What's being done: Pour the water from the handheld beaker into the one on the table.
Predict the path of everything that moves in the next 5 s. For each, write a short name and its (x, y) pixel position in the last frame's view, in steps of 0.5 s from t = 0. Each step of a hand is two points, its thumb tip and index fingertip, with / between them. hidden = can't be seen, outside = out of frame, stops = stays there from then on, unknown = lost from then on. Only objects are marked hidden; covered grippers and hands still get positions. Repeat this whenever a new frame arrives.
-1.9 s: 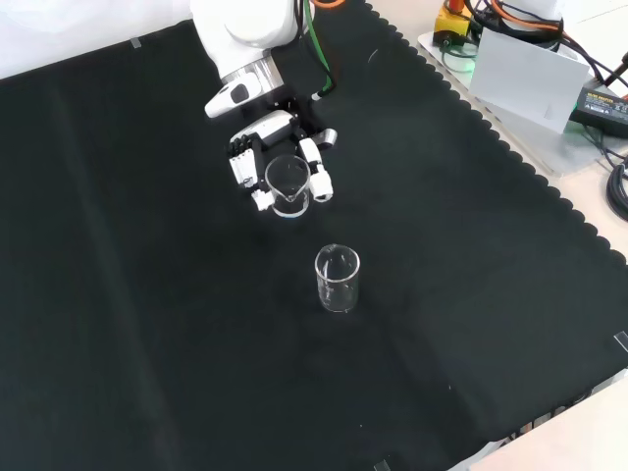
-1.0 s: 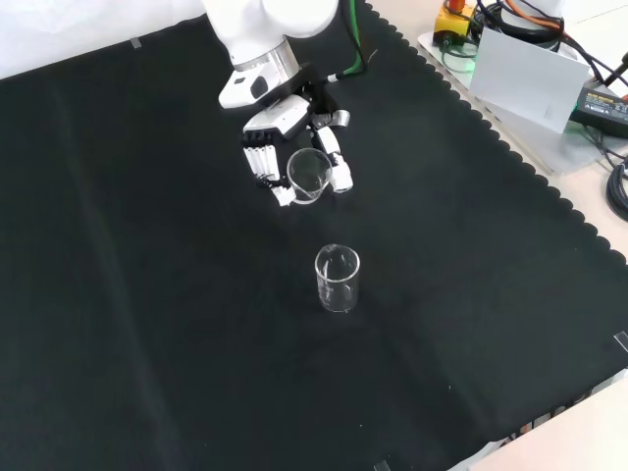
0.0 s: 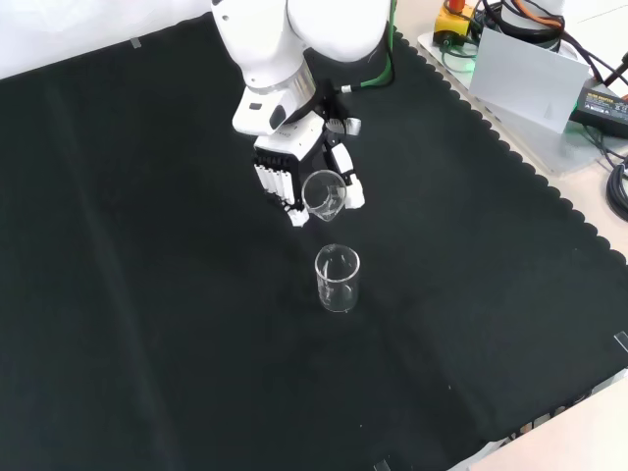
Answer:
clear glass beaker: (324, 194) (327, 203) (332, 213) (332, 215) (334, 217) (338, 215) (342, 216) (340, 219) (335, 222) stops
white five-fingered robot hand: (355, 204)/(301, 222) (358, 213)/(304, 232) (361, 223)/(308, 241) (360, 225)/(307, 244) (362, 226)/(309, 244) (366, 224)/(311, 242) (369, 225)/(314, 244) (367, 228)/(312, 247) (361, 231)/(306, 250) stops

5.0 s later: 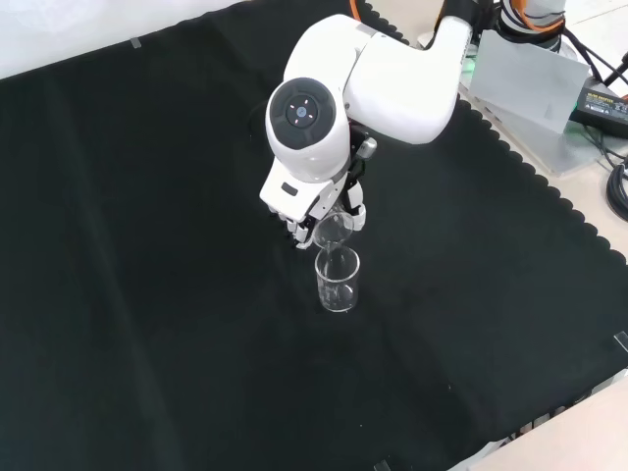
white five-fingered robot hand: (358, 228)/(304, 246) (360, 229)/(307, 247) (365, 233)/(311, 252) (367, 234)/(313, 254) (368, 233)/(314, 253) (369, 231)/(316, 251) stops

